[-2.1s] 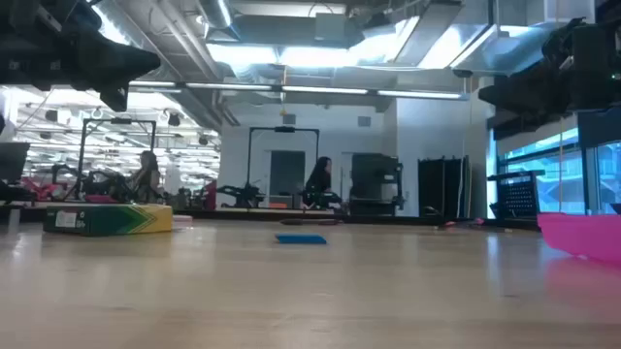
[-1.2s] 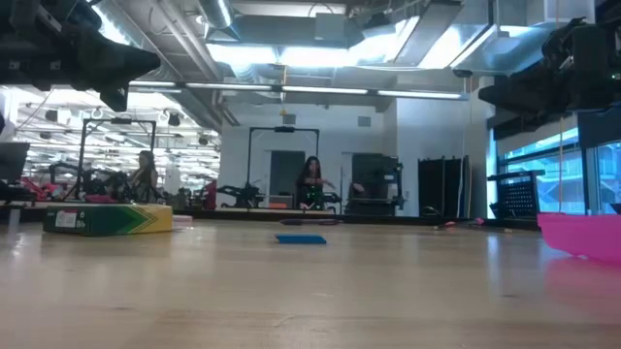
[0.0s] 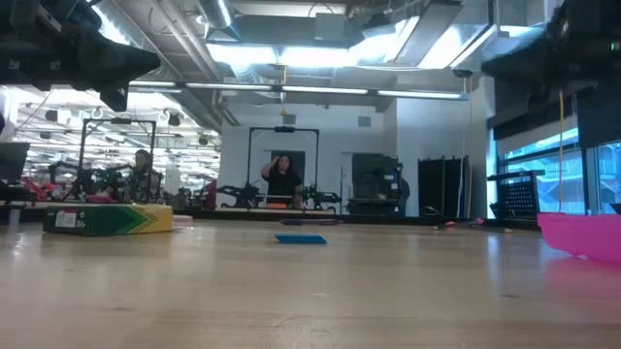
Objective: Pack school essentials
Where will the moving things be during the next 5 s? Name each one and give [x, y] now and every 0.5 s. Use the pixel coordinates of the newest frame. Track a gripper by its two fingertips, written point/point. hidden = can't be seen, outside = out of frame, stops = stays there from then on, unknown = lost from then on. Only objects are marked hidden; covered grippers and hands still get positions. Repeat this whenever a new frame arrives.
robot's left gripper: [159, 62]/[158, 60] [161, 64]/[159, 63] [158, 30]/[157, 28] [158, 42]/[158, 41] [159, 32]/[159, 30] stops
robot's right gripper: [480, 66]/[480, 67] [457, 42]/[457, 42] [441, 6]/[441, 6] [417, 19]/[417, 21] [389, 42]/[384, 56] [409, 83]/[427, 89] [383, 74]/[376, 87] [340, 126]/[328, 138] [311, 185]/[301, 192] [301, 217]/[290, 220] [298, 238]/[288, 238]

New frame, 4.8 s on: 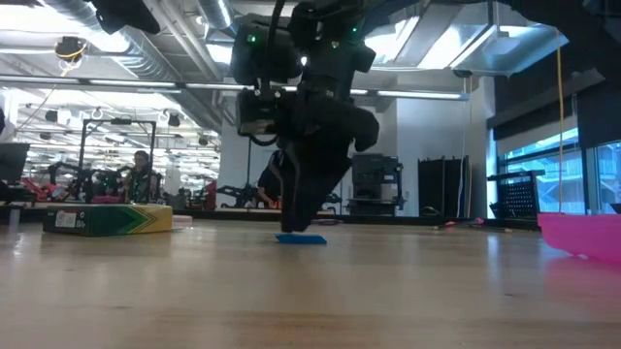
blue eraser: [301, 238] [301, 238] [301, 239] [304, 239] [306, 228] [316, 170] [340, 99] [373, 20] [474, 6] hidden hidden
robot's left gripper: [159, 32]/[159, 30] [159, 32]/[159, 30] [159, 32]/[159, 30] [159, 32]/[159, 30] [159, 32]/[159, 30] [159, 32]/[159, 30] [159, 32]/[159, 30] [155, 27]/[155, 25] [160, 22]/[159, 20] outside outside
robot's right gripper: [300, 226]/[289, 228] [295, 245]/[289, 243] [297, 254]/[291, 247] [297, 253]/[294, 250] [297, 240]/[295, 238] [315, 181]/[311, 183] [331, 97]/[328, 103] [364, 14]/[363, 22] [465, 2]/[464, 12] outside outside

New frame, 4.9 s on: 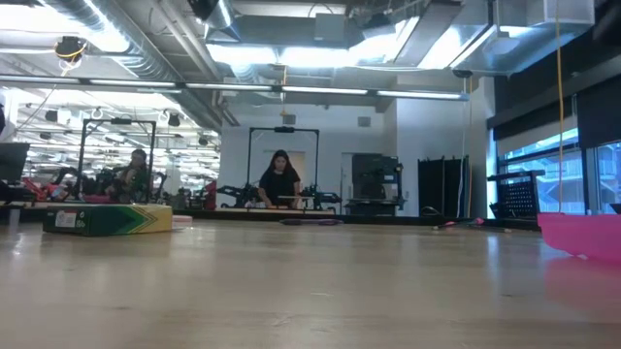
pink and translucent white pencil box: [584, 236] [584, 236] [584, 236] [584, 234] [585, 226] [583, 230] [582, 236] [582, 236] [580, 236] [568, 235] [548, 238]
robot's right gripper: outside outside outside outside outside outside outside outside [589, 236]/[589, 236] [527, 238]/[527, 238] [461, 242]/[461, 242]

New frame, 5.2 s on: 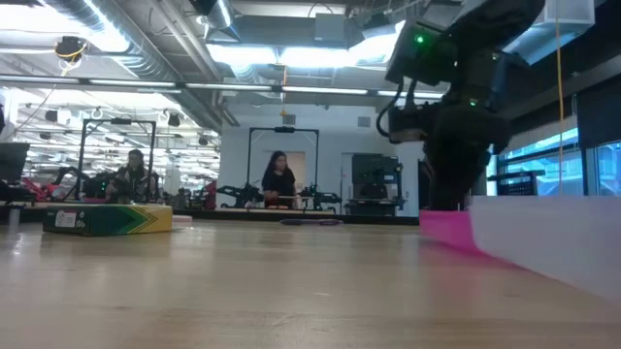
pink and translucent white pencil box: [540, 239] [534, 241] [534, 241] [534, 241] [528, 243] [519, 247] [508, 250] [493, 255] [492, 255] [485, 257] [475, 258]
robot's right gripper: [432, 225]/[432, 225] [459, 207]/[459, 207] [542, 151]/[542, 151] outside outside outside outside outside outside outside outside

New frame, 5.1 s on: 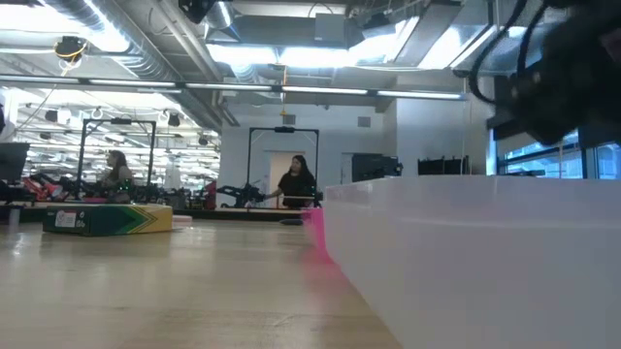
robot's left gripper: outside [197, 11]/[196, 8] [78, 13]/[80, 10] outside outside outside outside outside outside outside outside
robot's right gripper: outside [537, 92]/[537, 92] [470, 26]/[470, 26] outside outside stops

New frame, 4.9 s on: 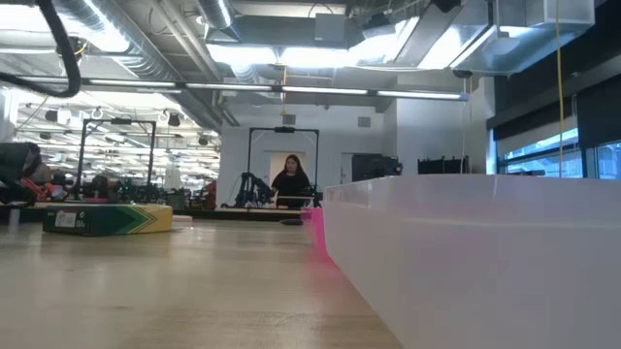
yellow-handled scissors: hidden hidden hidden hidden hidden hidden [35, 192] [47, 186] [53, 184] [56, 177] [73, 113]
robot's right gripper: outside outside outside outside outside outside outside outside [593, 91]/[589, 95] outside outside

